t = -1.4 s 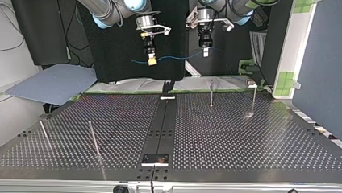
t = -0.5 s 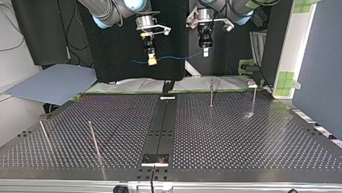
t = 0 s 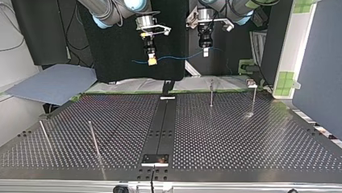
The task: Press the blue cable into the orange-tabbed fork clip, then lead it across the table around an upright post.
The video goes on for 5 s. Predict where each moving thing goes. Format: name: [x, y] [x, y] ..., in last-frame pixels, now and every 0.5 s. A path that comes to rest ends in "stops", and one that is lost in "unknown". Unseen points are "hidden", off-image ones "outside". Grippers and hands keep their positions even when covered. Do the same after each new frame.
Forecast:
blue cable: [187, 58] [188, 57] [188, 56] [189, 54] [189, 50] [190, 49] [191, 58] [192, 57] [194, 59] [196, 62] [196, 69]
robot's left gripper: [206, 56] [206, 56] [206, 56] [206, 56] [208, 50] [209, 47] [205, 52] [210, 56] [215, 60] [221, 64] [221, 73]
robot's right gripper: [153, 61] [153, 61] [153, 61] [155, 55] [155, 55] [155, 55] [159, 59] [162, 60] [161, 61] [163, 62] [164, 70]

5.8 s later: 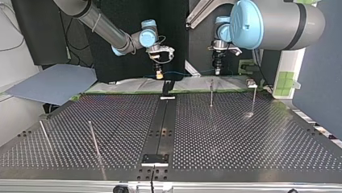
blue cable: [193, 74] [193, 76] [193, 78] [193, 78] [193, 79] [193, 80] [192, 81] [190, 84] [188, 86] [185, 89] [184, 89]
robot's left gripper: [218, 74] [219, 77] [222, 81] [222, 81] [220, 81] [222, 83] [222, 86] [224, 92] [225, 96] [227, 98] [227, 98]
robot's right gripper: [160, 75] [161, 76] [162, 76] [161, 76] [161, 77] [160, 78] [160, 81] [156, 85] [152, 89] [149, 94] [147, 96]

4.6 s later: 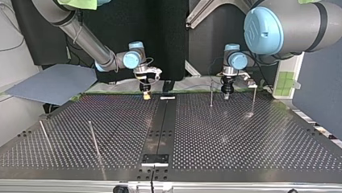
robot's left gripper: [227, 98] [228, 97] [225, 91] [221, 79] [223, 82] [225, 81] [223, 77] [218, 78] [216, 76] stops

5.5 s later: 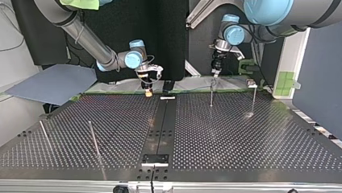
robot's left gripper: [215, 74] [218, 73] [218, 73] [207, 71] [197, 75] [190, 77] [198, 82] [202, 83] [205, 87] [204, 91] [203, 92]

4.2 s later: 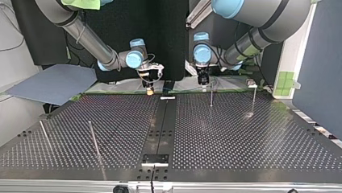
blue cable: [188, 90] [188, 90] [188, 91] [188, 90] [188, 90] [188, 90] [187, 91] [184, 95] [182, 100] [178, 110] [174, 122]
robot's left gripper: [204, 89] [205, 92] [202, 92] [202, 92] [200, 93] [199, 93] [197, 93] [195, 96] [191, 101] [189, 111] [187, 124]
robot's right gripper: [151, 91] [151, 91] [151, 91] [151, 91] [151, 91] [151, 91] [149, 91] [148, 97] [146, 108] [143, 118] [135, 132]

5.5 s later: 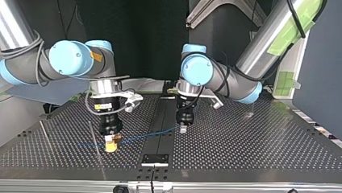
blue cable: [161, 133] [149, 143] [134, 146] [119, 149] [111, 148] [102, 147] [103, 143] [107, 138] [111, 133] stops
robot's left gripper: [183, 132] [176, 144] [165, 149] [149, 153] [143, 155] [133, 146] [129, 140] [130, 133] [134, 132] [133, 130] [131, 130]
robot's right gripper: [114, 144] [95, 146] [78, 147] [62, 148] [46, 147] [43, 143] [50, 138] [64, 129] [75, 119] [77, 117] [78, 118]

